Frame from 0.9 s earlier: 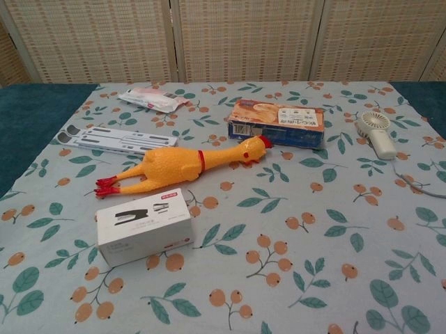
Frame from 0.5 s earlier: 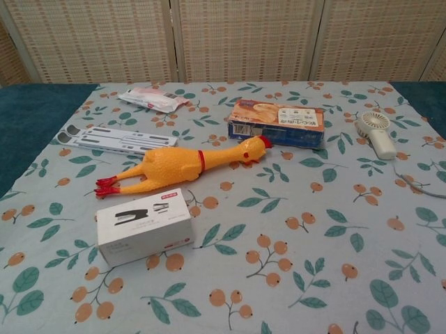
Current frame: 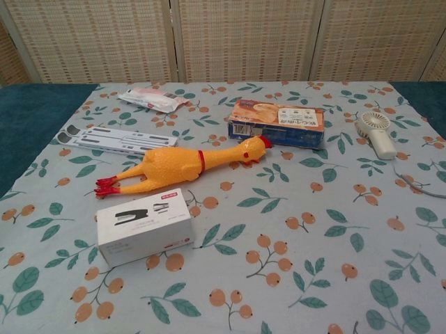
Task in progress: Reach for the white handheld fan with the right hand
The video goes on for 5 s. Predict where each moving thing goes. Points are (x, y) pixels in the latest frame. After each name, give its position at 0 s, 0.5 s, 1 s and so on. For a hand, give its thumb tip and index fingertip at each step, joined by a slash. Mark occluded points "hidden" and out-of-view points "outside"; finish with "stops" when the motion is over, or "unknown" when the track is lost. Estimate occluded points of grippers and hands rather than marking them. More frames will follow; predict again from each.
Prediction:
right robot hand: outside outside outside (432, 148)/(406, 129) (415, 146)/(393, 127) (408, 144)/(387, 127) (405, 146)/(385, 129) (403, 148)/(383, 130) stops

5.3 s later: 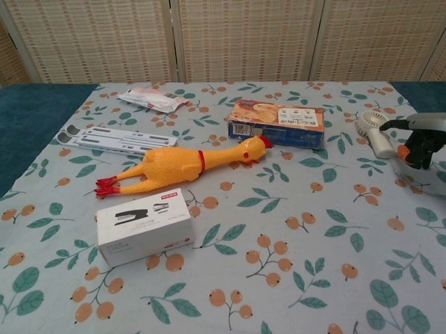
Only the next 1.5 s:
right robot hand: (401, 149)/(381, 129) (405, 151)/(386, 130) (409, 146)/(388, 125) (413, 140)/(390, 119)

